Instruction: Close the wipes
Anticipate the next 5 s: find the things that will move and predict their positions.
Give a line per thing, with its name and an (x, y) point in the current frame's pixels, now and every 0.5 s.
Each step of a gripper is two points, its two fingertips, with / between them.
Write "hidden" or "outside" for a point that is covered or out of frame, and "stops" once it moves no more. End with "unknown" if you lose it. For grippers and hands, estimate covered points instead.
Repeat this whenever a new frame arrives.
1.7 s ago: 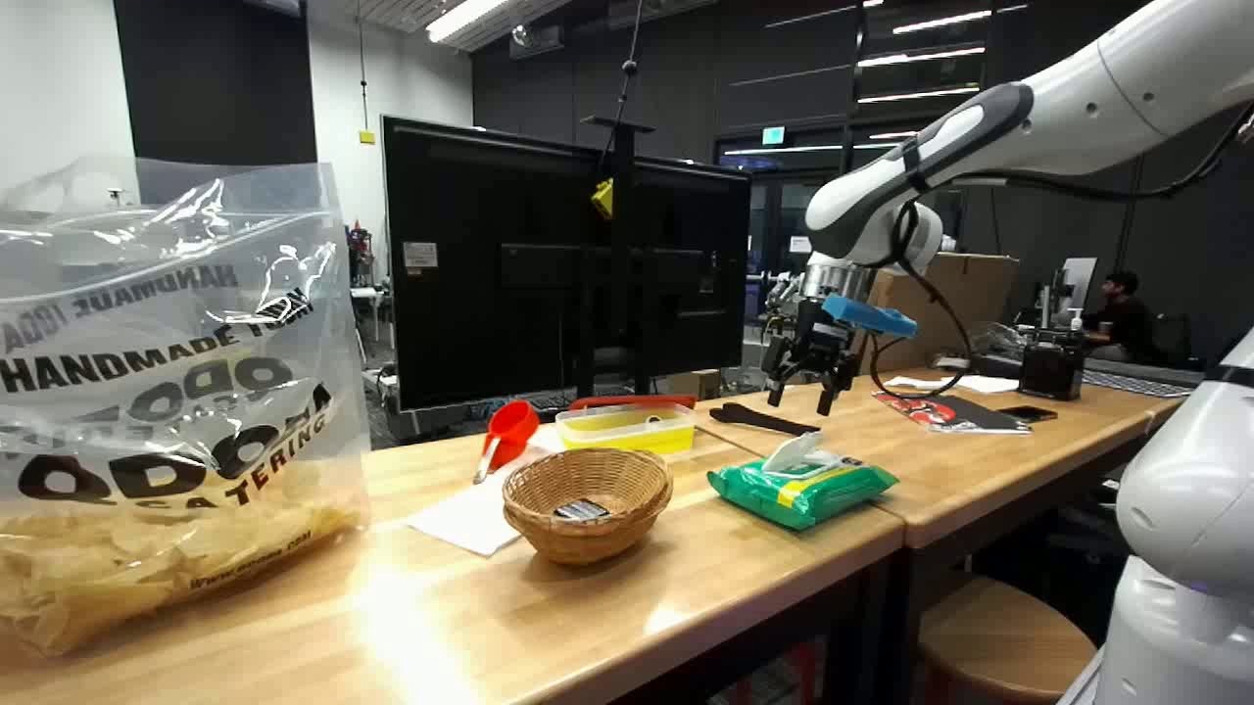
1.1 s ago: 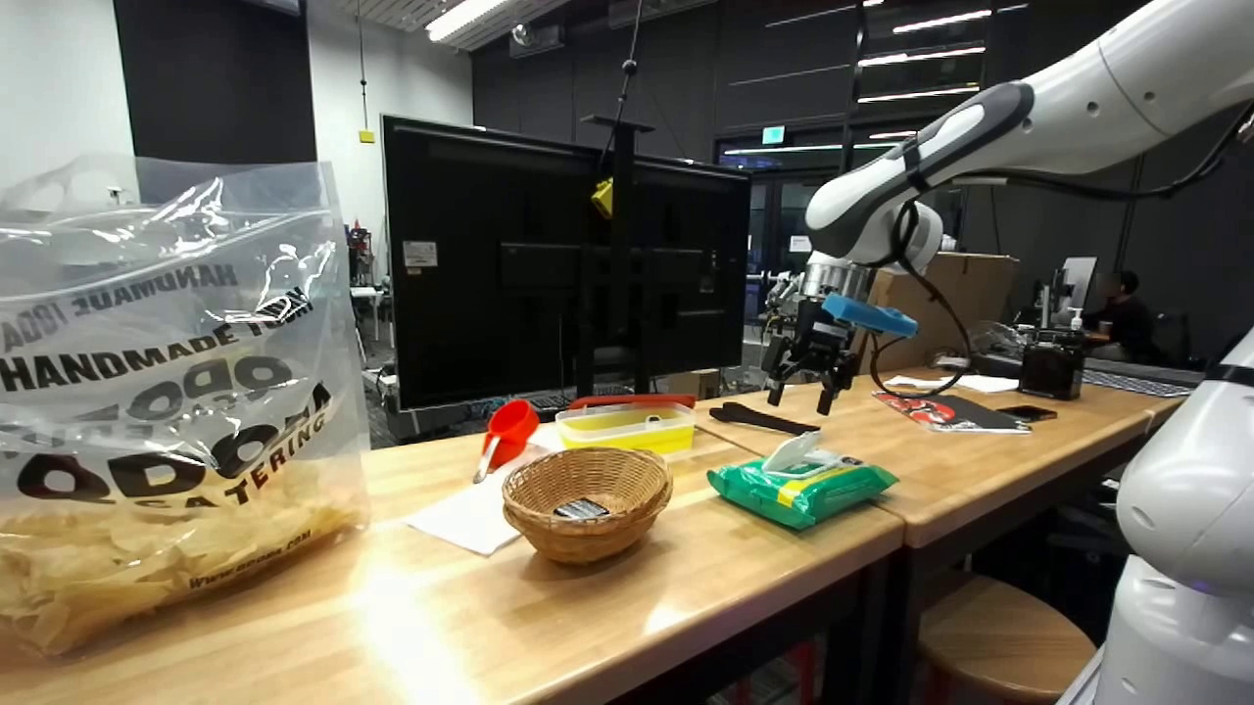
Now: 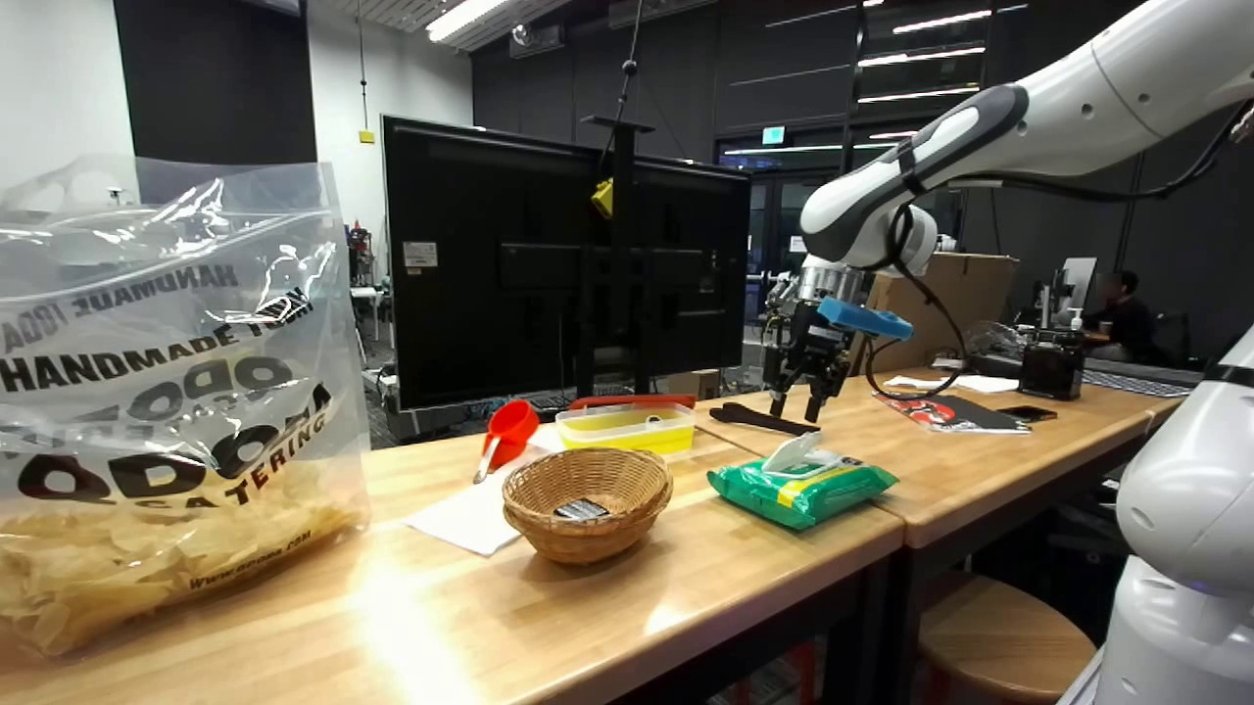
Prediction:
gripper: (809, 419)/(777, 415) (813, 415)/(770, 412) (813, 413)/(771, 420) (808, 405)/(768, 413) (794, 417)/(757, 422) (787, 432)/(756, 436) (770, 433)/(761, 435) (766, 429)/(766, 430) (772, 436)/(772, 436) (791, 429)/(791, 429) (805, 428)/(804, 428)

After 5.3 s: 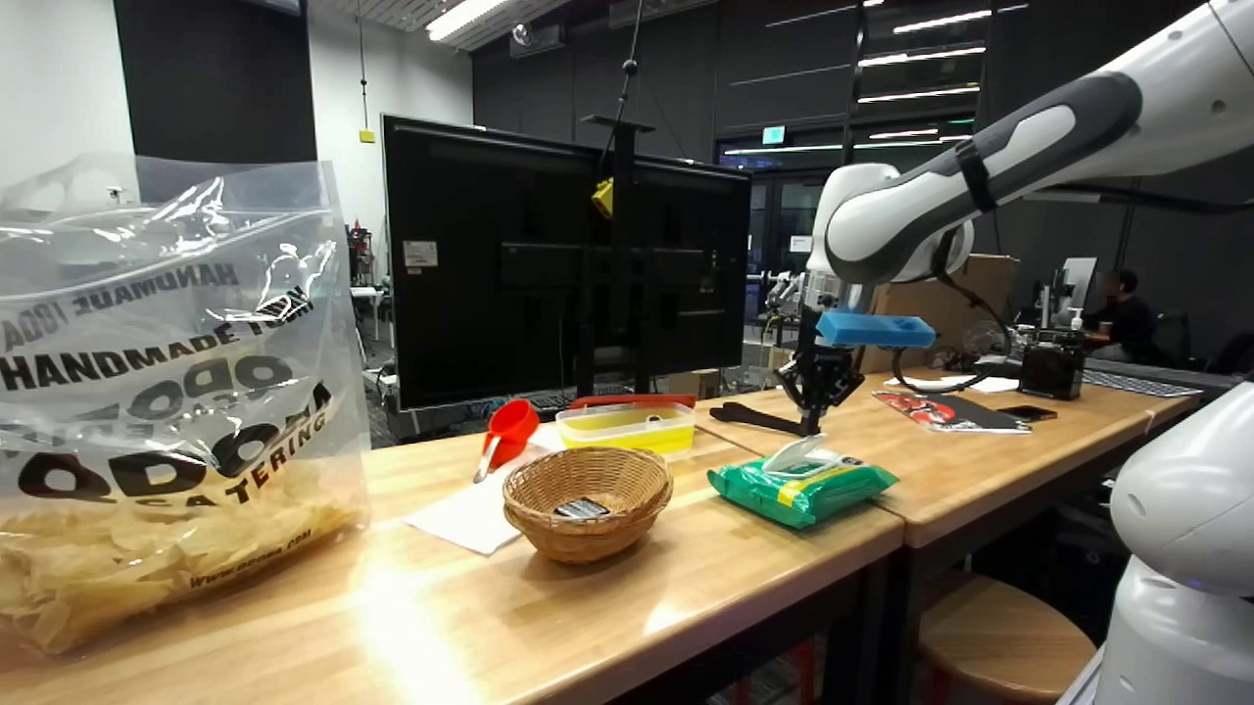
gripper: (808, 431)/(807, 431) (804, 427)/(804, 427) (811, 434)/(810, 434) (825, 467)/(824, 467) (818, 470)/(818, 470) (813, 469)/(812, 469) (808, 470)/(807, 470) stops

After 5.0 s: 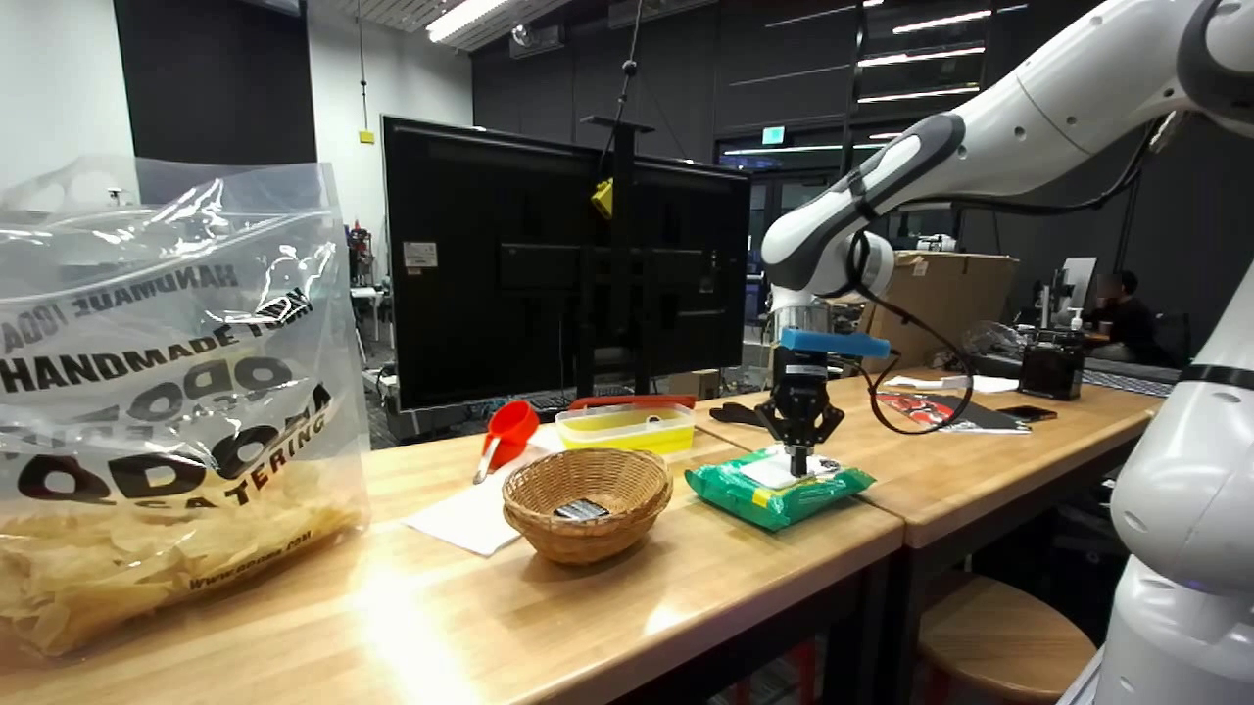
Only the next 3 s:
gripper: (799, 472)/(799, 472) (802, 477)/(802, 477) (798, 469)/(798, 469) (794, 452)/(794, 452) (787, 440)/(787, 440) (775, 430)/(775, 430) (775, 431)/(775, 430)

